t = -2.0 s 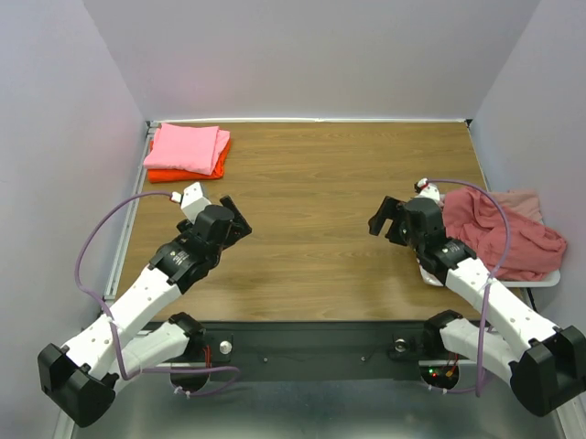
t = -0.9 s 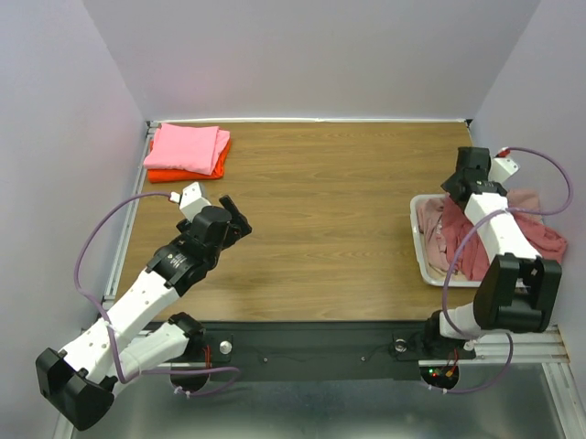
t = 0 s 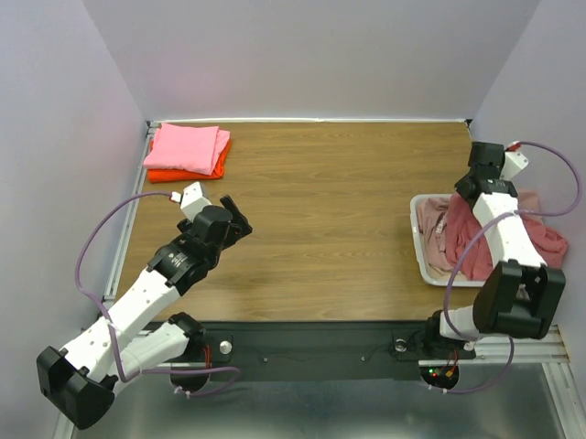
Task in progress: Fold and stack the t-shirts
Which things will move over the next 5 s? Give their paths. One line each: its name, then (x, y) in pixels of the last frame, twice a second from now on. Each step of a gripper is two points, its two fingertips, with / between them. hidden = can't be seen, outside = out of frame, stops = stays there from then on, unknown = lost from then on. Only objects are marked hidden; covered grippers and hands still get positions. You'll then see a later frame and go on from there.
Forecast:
dusty red t-shirt: (503, 235) (499, 209) (469, 229) (466, 226) (464, 226) (464, 224) (517, 157) (343, 140) (297, 186) (304, 221) (304, 221)
pale pink t-shirt with pixel print: (476, 224) (460, 206) (461, 209) stops
robot's left gripper: (216, 234)/(245, 218) (216, 233)/(244, 217) (216, 233)/(245, 217) (225, 224)/(254, 211) (236, 219)/(266, 209) (232, 217)/(262, 206) (231, 217)/(261, 206) (225, 222)/(255, 209) (213, 235)/(240, 216) (228, 256)/(252, 241) (254, 259)/(276, 248)
robot's right gripper: (471, 191)/(471, 191) (507, 151)/(507, 152) (458, 178)/(467, 185) (478, 190)/(499, 219) (488, 234)/(499, 266) (502, 236)/(502, 236) (543, 105)/(543, 105) (348, 76)/(348, 76) (356, 177)/(385, 184) (354, 225)/(383, 229) (349, 249)/(376, 256)

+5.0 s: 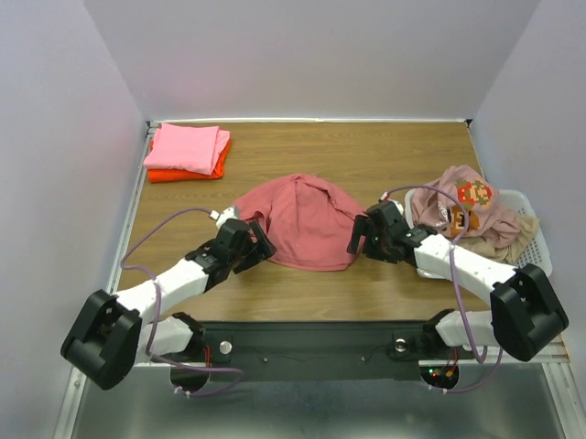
dusty red t-shirt: (304, 221) (304, 221) (303, 215) (298, 189) (312, 176) (295, 165) (295, 109) (300, 165) (309, 205) stops
robot's left gripper: (253, 259)/(275, 248) (269, 251)/(270, 250) (275, 236)/(275, 236) (257, 152)/(257, 152) (202, 81)/(202, 81) (211, 53)/(211, 53) (212, 31)/(212, 31) (254, 215)/(255, 215) (239, 239)/(263, 228) stops
robot's right gripper: (349, 249)/(376, 255) (346, 248)/(365, 253) (352, 234)/(352, 234) (358, 140)/(358, 140) (389, 84)/(389, 84) (346, 49)/(346, 49) (363, 27)/(363, 27) (373, 203)/(373, 203) (362, 233)/(389, 239) (336, 239)/(363, 242) (336, 230)/(363, 236)

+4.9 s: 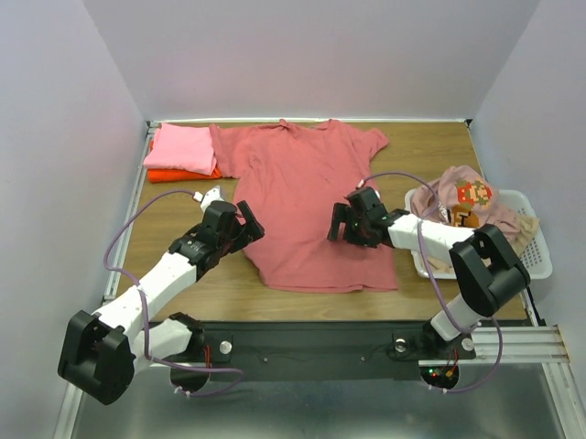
dusty red t-shirt: (309, 205) (313, 200) (316, 196) (315, 199) (304, 216) (294, 219) (290, 219) (295, 214) (299, 208) (302, 208) (304, 208)
robot's left gripper: (236, 241)/(263, 228) (236, 241)/(263, 229) (259, 190)/(286, 181) (263, 217)/(289, 209) (308, 285)/(334, 278) (296, 269)/(326, 263) (252, 226)/(278, 214) (243, 228)/(268, 216) (242, 238)/(266, 223) (240, 241)/(264, 226) (229, 244)/(253, 228)
robot's right gripper: (331, 236)/(358, 241) (351, 216)/(378, 222) (330, 229)/(358, 231) (327, 225)/(355, 227) (301, 206)/(326, 200) (302, 201)/(326, 190) (330, 179)/(357, 182) (327, 179)/(353, 181) (334, 147)/(358, 145) (331, 138)/(354, 131) (337, 157)/(366, 159)

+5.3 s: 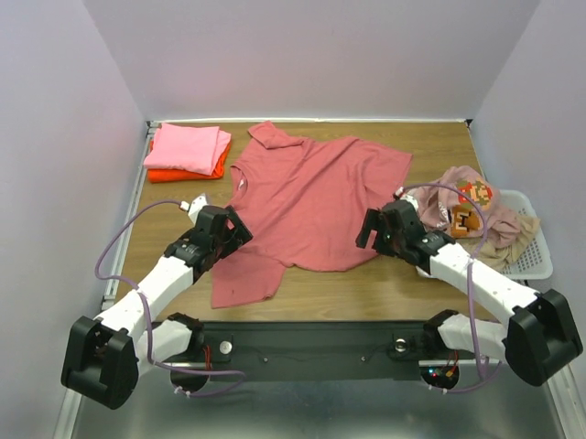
dusty red t-shirt: (304, 208) (304, 208) (301, 206) (297, 203) (295, 201) (295, 201) (295, 201) (296, 201) (305, 207) (314, 214) (314, 218)
robot's left gripper: (224, 249)/(249, 233) (224, 249)/(249, 233) (224, 249)/(249, 233) (224, 253)/(250, 238) (226, 256)/(252, 241) (230, 254)/(255, 240) (230, 254)/(256, 239) (230, 254)/(255, 239) (226, 259)/(252, 244) (220, 260)/(246, 244) (229, 215)/(255, 199)
robot's right gripper: (357, 239)/(386, 247) (363, 244)/(384, 253) (364, 233)/(365, 234) (334, 201)/(339, 203) (334, 199)/(358, 203) (346, 220)/(364, 224) (356, 224)/(358, 224) (359, 219)/(359, 219) (391, 263)/(391, 263) (393, 281)/(416, 291) (365, 236)/(398, 241)

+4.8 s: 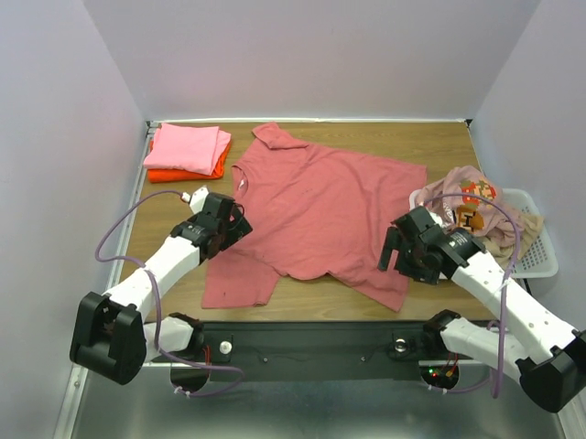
dusty red t-shirt: (314, 218) (314, 218) (314, 218) (313, 201) stops
robot's left gripper: (221, 246)/(247, 229) (244, 183)/(271, 171) (248, 177)/(274, 169) (236, 177)/(261, 167) (241, 175)/(268, 166) (213, 261)/(239, 242) (216, 286)/(239, 263) (223, 296)/(244, 272) (231, 287)/(232, 286) (231, 283)/(231, 283) (222, 273)/(222, 273)
robot's right gripper: (381, 267)/(414, 276) (348, 184)/(378, 190) (346, 169)/(372, 173) (336, 155)/(361, 152) (334, 158)/(359, 155) (336, 209)/(364, 210) (349, 212)/(378, 217) (350, 212)/(379, 218) (352, 218)/(380, 224) (365, 229)/(392, 240) (370, 243)/(396, 258)

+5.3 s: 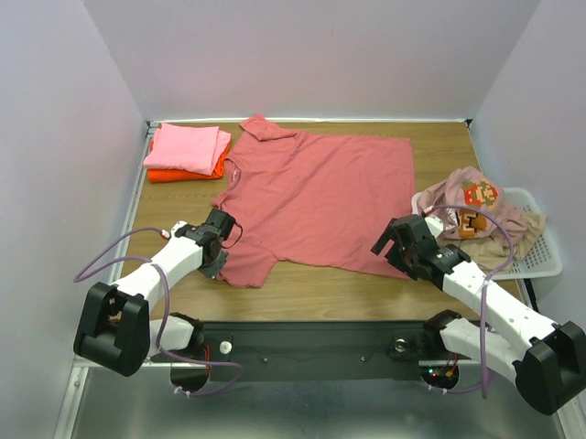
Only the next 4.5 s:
dusty red t-shirt: (315, 200) (315, 200) (315, 200) (315, 200) (316, 197) (315, 188) (313, 181) stops
robot's left gripper: (215, 271)/(215, 271) (219, 269)/(219, 269) (219, 266)/(219, 266) (219, 265)/(219, 265) (227, 243)/(227, 243) (239, 208)/(239, 208) (241, 176)/(241, 176) (245, 167)/(245, 167) (234, 165)/(255, 151) (229, 194)/(252, 180)
robot's right gripper: (375, 248)/(400, 265) (384, 259)/(406, 276) (388, 269)/(399, 279) (390, 273)/(390, 273) (390, 253)/(390, 253) (392, 225)/(392, 225) (399, 207)/(399, 207) (396, 195)/(396, 195) (380, 187)/(404, 198) (358, 202)/(385, 211)

